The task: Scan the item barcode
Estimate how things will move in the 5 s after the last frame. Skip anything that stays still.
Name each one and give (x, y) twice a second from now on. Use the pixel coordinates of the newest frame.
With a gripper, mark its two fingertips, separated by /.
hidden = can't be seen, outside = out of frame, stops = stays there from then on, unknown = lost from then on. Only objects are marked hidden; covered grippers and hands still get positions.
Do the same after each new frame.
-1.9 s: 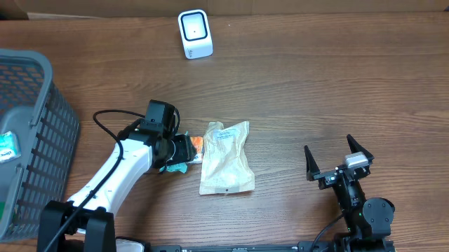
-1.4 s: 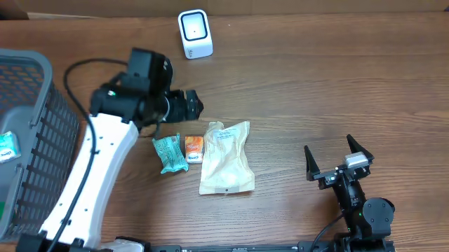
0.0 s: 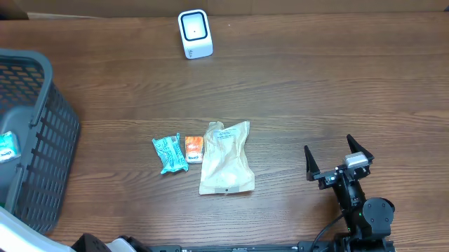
small teal tissue pack: (7, 147) (7, 147) (7, 147) (7, 147) (7, 147) (7, 147) (7, 147) hidden (121, 49) hidden hidden
robot's left gripper: outside outside outside outside outside/(6, 138) outside/(15, 142) (14, 155)/(15, 154) (1, 77)/(1, 77) (126, 65)/(126, 65) (181, 107)/(181, 107) (193, 130)/(194, 130)

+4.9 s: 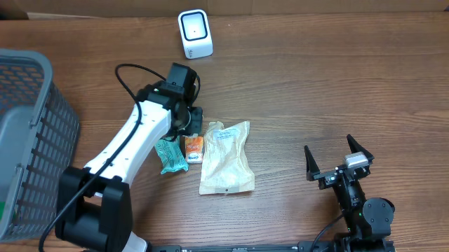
robot's left gripper: (191, 128)/(191, 128) (200, 139)/(210, 140) (191, 129)/(214, 130) (113, 100)/(153, 89) (38, 130)/(77, 103) outside/(19, 119) outside/(6, 129) outside outside/(2, 180) outside/(2, 184) outside/(4, 190)

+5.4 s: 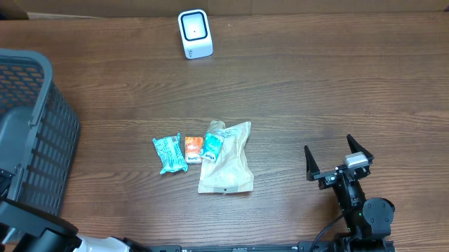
robot's left gripper: outside/(9, 192) outside/(8, 189) outside/(15, 173) (3, 179)/(28, 154) (5, 169)/(30, 145) outside/(7, 159) outside outside outside/(8, 168) outside/(12, 172) outside/(9, 176)

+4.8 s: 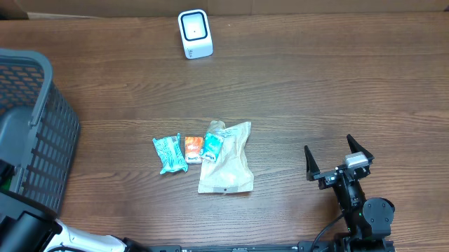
jar with green lid: (4, 181) (3, 180) (1, 125) (11, 69) (81, 55) (127, 89) (145, 110) (157, 123) stops
robot's left gripper: outside/(9, 175) (4, 191)/(15, 174) outside outside (61, 54)/(82, 46) (116, 88)/(136, 83) (129, 110)/(146, 105) (145, 121)/(162, 118) (134, 122)/(166, 115) (89, 64)/(133, 58) (19, 69)/(68, 53)

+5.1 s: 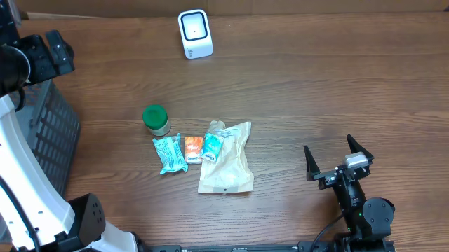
robot's left gripper: (17, 70)/(66, 53) (9, 69)/(60, 53) outside/(25, 63) stops
robot's right gripper: (308, 148)/(345, 137) (308, 148)/(345, 137) (308, 148)/(345, 137) (308, 148)/(345, 137) (302, 150)/(339, 136) (292, 150)/(322, 130) (279, 121)/(301, 118) (234, 117)/(247, 119) (215, 149)/(221, 150) (214, 157)/(223, 160) (215, 157)/(218, 158)

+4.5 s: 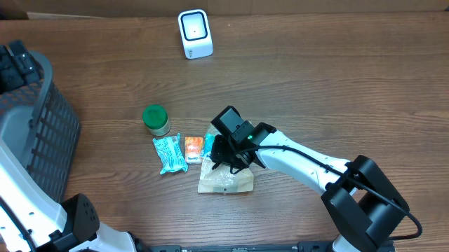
small teal tissue pack: (212, 148) (211, 145) (210, 142) (218, 128) (229, 110) (231, 81) (216, 57) (201, 34) (195, 27) (196, 30) (195, 25)
robot's right gripper: (214, 157)/(223, 160) (215, 157)/(218, 158) (219, 158)/(219, 158) (224, 125)/(224, 125) (231, 121)/(231, 121) (234, 78)/(234, 78) (223, 21)/(223, 21) (208, 23)/(208, 23) (201, 31)/(201, 31) (209, 29)/(209, 29) (210, 30)/(210, 30)

